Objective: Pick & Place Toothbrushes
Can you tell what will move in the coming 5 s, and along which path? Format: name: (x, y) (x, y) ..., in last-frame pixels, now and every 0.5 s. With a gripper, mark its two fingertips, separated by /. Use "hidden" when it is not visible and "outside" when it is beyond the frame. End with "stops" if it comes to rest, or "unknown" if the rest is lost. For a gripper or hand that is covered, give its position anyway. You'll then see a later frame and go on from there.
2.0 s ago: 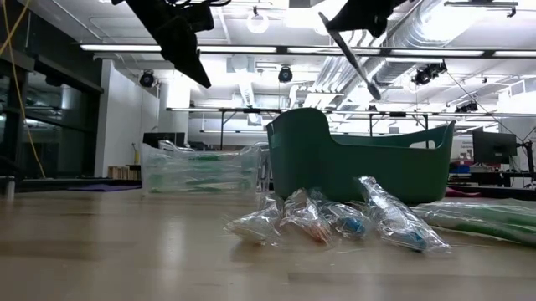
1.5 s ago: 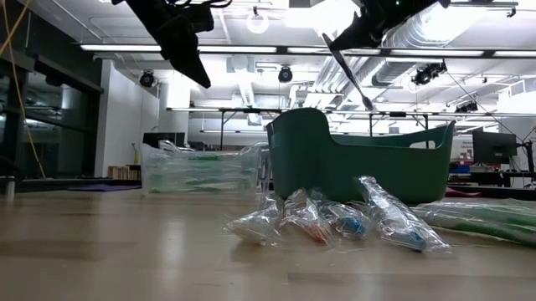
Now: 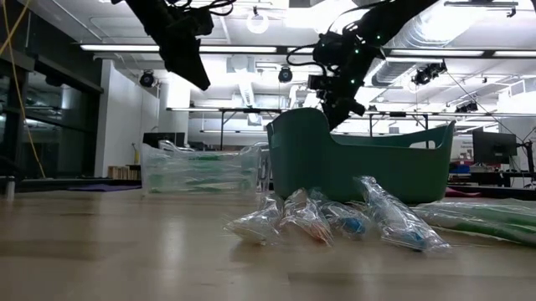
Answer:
wrapped green toothbrush: (484, 213) (484, 213) (484, 213) (484, 213) (484, 213) (484, 213) (484, 213) (484, 213) (488, 214) (488, 173) (427, 75)
wrapped blue toothbrush: (397, 217) (397, 217) (397, 217) (397, 217) (397, 217) (397, 217) (397, 217) (397, 217) (405, 215) (411, 224) (412, 226)
robot's left gripper: (205, 89)/(208, 85) (199, 92)/(201, 89) (205, 84)/(202, 82) (207, 81)/(202, 80) (214, 75)/(206, 73) (206, 52)/(198, 49) (195, 59)/(187, 55) (195, 60)/(187, 56) (191, 65)/(182, 61) (190, 65)/(182, 61) (193, 62)/(185, 57)
robot's right gripper: (324, 134)/(324, 133) (323, 132)/(321, 127) (322, 108)/(332, 106) (332, 74)/(344, 87) (368, 69)/(388, 85) (419, 76)/(449, 96) (430, 138)/(468, 159) (434, 192)/(478, 204) (460, 208)/(478, 212) (465, 167)/(465, 167) (372, 49)/(372, 50)

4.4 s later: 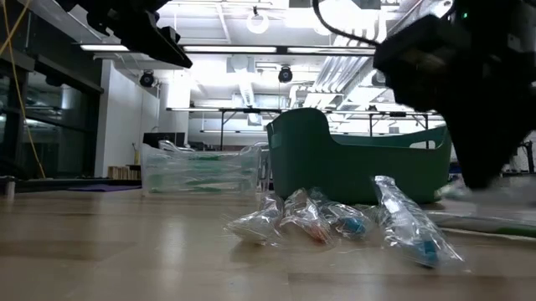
wrapped green toothbrush: (496, 195) (459, 87) (301, 27) (281, 22) (260, 18) (246, 19) (243, 29) (233, 52) (211, 96) (199, 129) (202, 145)
robot's left gripper: (190, 65)/(182, 61) (191, 64)/(183, 59) (207, 47)/(201, 39) (229, 44)/(226, 35) (250, 34)/(249, 23) (250, 31)/(248, 18) (248, 30)/(248, 28) (235, 60)/(235, 59) (202, 99)/(202, 99) (193, 141)/(193, 141) (192, 151)/(192, 151)
robot's right gripper: (474, 185)/(474, 185) (392, 70)/(393, 70) outside outside outside outside outside outside outside outside/(281, 3) outside/(282, 9)

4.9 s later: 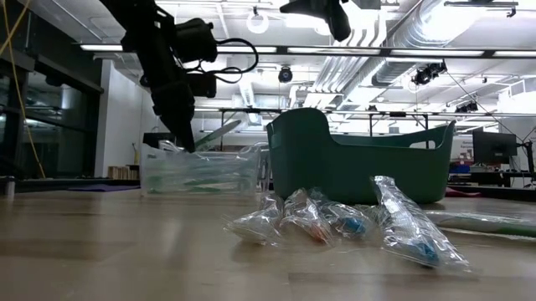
wrapped green toothbrush: (201, 142) (204, 155) stops
wrapped blue toothbrush: (412, 226) (412, 226) (412, 226) (412, 226) (412, 226) (412, 226) (412, 226) (412, 226) (412, 225) (411, 224) (404, 191)
robot's left gripper: (192, 151)/(192, 151) (192, 151)/(192, 151) (214, 132)/(214, 130) (231, 142)/(231, 142) (226, 158)/(226, 158) (232, 119)/(232, 119) (225, 65)/(225, 65) (217, 62)/(217, 62) (215, 63)/(215, 63) stops
robot's right gripper: outside/(282, 9) outside/(283, 10) outside/(284, 16) (280, 3)/(285, 19) (281, 5)/(286, 21) (301, 7)/(306, 26) (378, 23)/(391, 45) (442, 65)/(466, 92) (413, 136)/(449, 177) (359, 168)/(392, 209) (351, 178)/(370, 201)

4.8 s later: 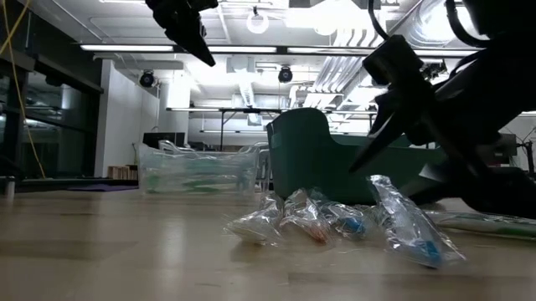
wrapped blue toothbrush: (410, 223) (394, 143) (377, 64) (368, 32) (365, 33) (359, 47) (351, 83) (350, 128) hidden hidden hidden
robot's left gripper: (212, 65)/(212, 65) (210, 57)/(210, 57) (199, 23)/(199, 23) outside outside (180, 0)/(180, 0) (160, 15)/(160, 15) (151, 15)/(151, 15) (151, 17)/(151, 17) (149, 25)/(149, 24) (149, 25)/(149, 25)
robot's right gripper: (348, 171)/(376, 206) (359, 186)/(362, 190) (337, 87)/(338, 87) outside outside (355, 15)/(355, 15) (331, 63)/(331, 63) (334, 121)/(334, 121) (333, 122)/(336, 125) (337, 98)/(350, 113) (363, 78)/(377, 96)

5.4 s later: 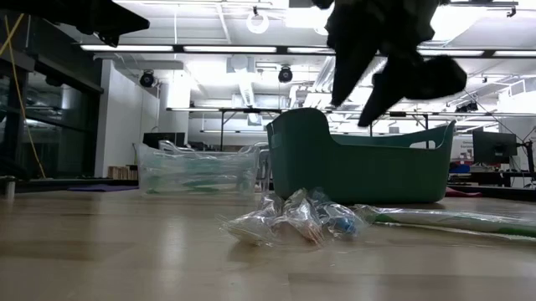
wrapped blue toothbrush: (335, 216) (335, 216) (334, 215) (338, 197) (347, 153) (356, 109) (358, 82) (355, 68) (352, 54) (359, 46) (360, 95)
robot's left gripper: (149, 25)/(149, 25) (149, 26)/(149, 26) (148, 29)/(148, 29) (148, 30)/(148, 29) (148, 30)/(148, 30) (148, 30)/(148, 30) (148, 30)/(148, 30) (148, 30)/(148, 30) (148, 30)/(148, 30) (149, 35)/(149, 35) (148, 37)/(148, 37)
robot's right gripper: (340, 105)/(363, 122) (317, 171)/(345, 183) (314, 194)/(332, 201) (325, 200)/(327, 201) (318, 164)/(319, 164) (334, 103)/(334, 103) (327, 46)/(327, 47) (332, 18)/(333, 19) (341, 36)/(341, 36) (353, 30)/(353, 31) (346, 84)/(346, 84)

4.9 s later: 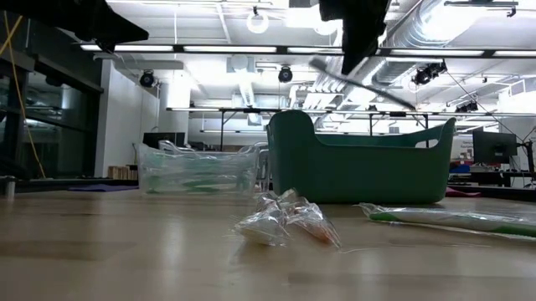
wrapped blue toothbrush: (362, 85) (352, 134) hidden hidden hidden hidden hidden hidden hidden hidden hidden
robot's left gripper: (148, 37)/(148, 37) (149, 37)/(148, 37) (148, 40)/(148, 39) (148, 40)/(148, 39) (147, 40)/(147, 40) (145, 45)/(145, 45) (145, 46)/(145, 45) (145, 46)/(144, 46) (139, 53)/(139, 52) (137, 56)/(136, 55) (135, 58)/(135, 58)
robot's right gripper: (348, 72)/(348, 72) (343, 121)/(343, 121) (342, 144)/(342, 144) (334, 153)/(334, 153) (337, 137)/(351, 139) (380, 68)/(393, 80) (484, 40)/(493, 61) outside outside outside outside

